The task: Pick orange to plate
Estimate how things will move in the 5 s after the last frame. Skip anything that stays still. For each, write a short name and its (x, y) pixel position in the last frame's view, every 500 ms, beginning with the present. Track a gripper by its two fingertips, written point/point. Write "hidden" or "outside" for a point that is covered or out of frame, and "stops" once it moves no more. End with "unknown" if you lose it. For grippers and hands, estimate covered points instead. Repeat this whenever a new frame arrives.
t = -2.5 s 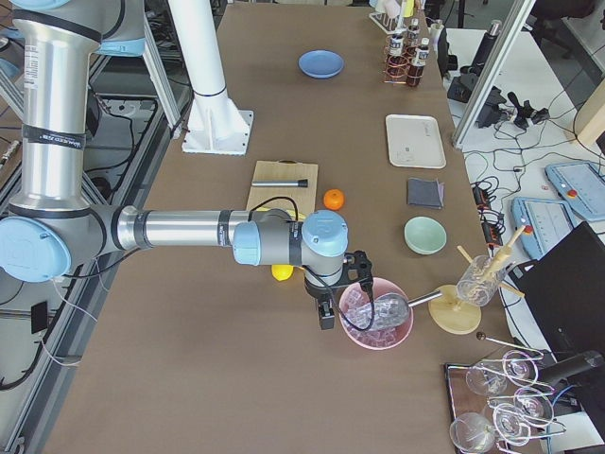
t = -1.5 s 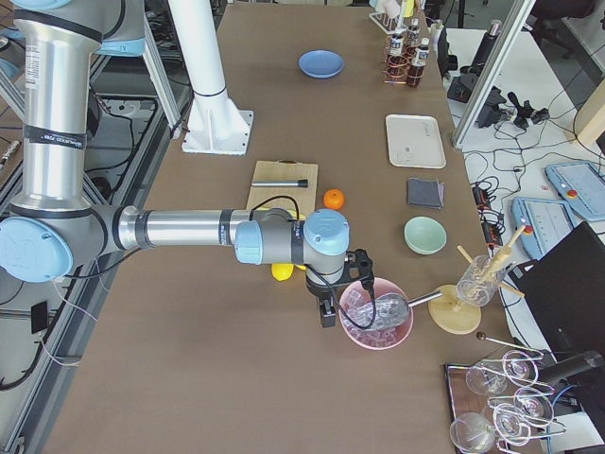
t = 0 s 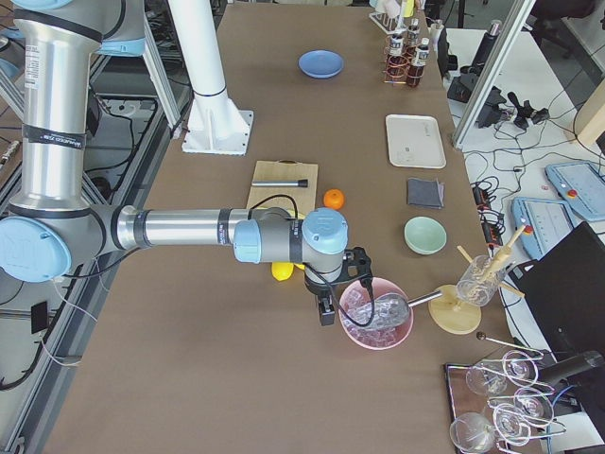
blue plate: (320, 63) (320, 63) (320, 63) (320, 63) (320, 63) (320, 63) (320, 63) (320, 63) (321, 63) (323, 67) (321, 83)
robot's left gripper: outside outside outside outside (334, 1)/(331, 9) (331, 21)/(327, 27) (329, 37)/(326, 43) (328, 50)/(325, 55) (327, 56)/(325, 60) (325, 58)/(325, 58) (327, 64)/(327, 64)
robot's right gripper: (317, 286)/(324, 319) (318, 284)/(325, 316) (318, 284)/(325, 317) (317, 284)/(325, 316) (318, 276)/(326, 308) (318, 262)/(327, 293) (315, 257)/(325, 287) (313, 255)/(323, 285) (313, 254)/(323, 284) (314, 252)/(324, 282) (326, 235)/(334, 263)

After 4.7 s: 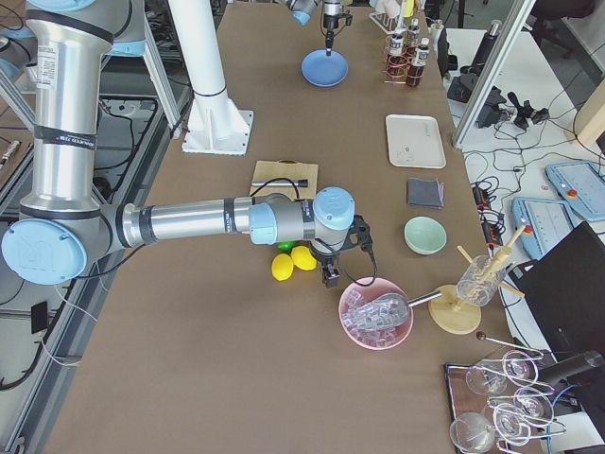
blue plate: (324, 68) (319, 91) (315, 112) (311, 119) (308, 126) (304, 132) stops
orange: hidden hidden (334, 200) (334, 200) (334, 200) (334, 199) (335, 189) (335, 180) (323, 154) (308, 133) (303, 132)
robot's left gripper: (327, 57)/(326, 58) (324, 73)/(324, 73) (312, 102)/(312, 102) (303, 119)/(303, 119) (301, 121)/(301, 122) (302, 121)/(302, 122) (303, 120)/(303, 122) (307, 113)/(307, 117) (323, 92)/(323, 96) (328, 84)/(328, 88) (327, 82)/(327, 87)
robot's right gripper: (316, 250)/(326, 279) (332, 223)/(339, 250) (335, 195)/(338, 217) (328, 188)/(333, 208) (329, 188)/(334, 208) (332, 189)/(336, 208) (333, 191)/(337, 209) (334, 183)/(338, 198) (326, 143)/(328, 158) (304, 123)/(305, 136) (303, 127)/(303, 140)

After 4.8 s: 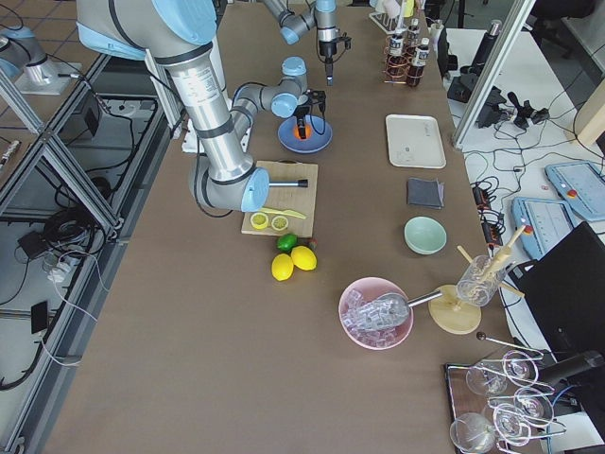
robot's left gripper: (328, 83)/(327, 87) (327, 82)/(327, 87) (328, 81)/(327, 86) (332, 70)/(332, 74) (332, 33)/(330, 37) outside/(329, 1) outside outside outside outside outside
robot's right gripper: (303, 125)/(303, 138) (303, 128)/(303, 141) (304, 125)/(304, 140) (326, 128)/(326, 145) (352, 181)/(359, 202) (347, 274)/(362, 303) (334, 308)/(348, 343) (337, 308)/(351, 343) (337, 305)/(352, 339) (342, 297)/(356, 330) (344, 294)/(358, 328)

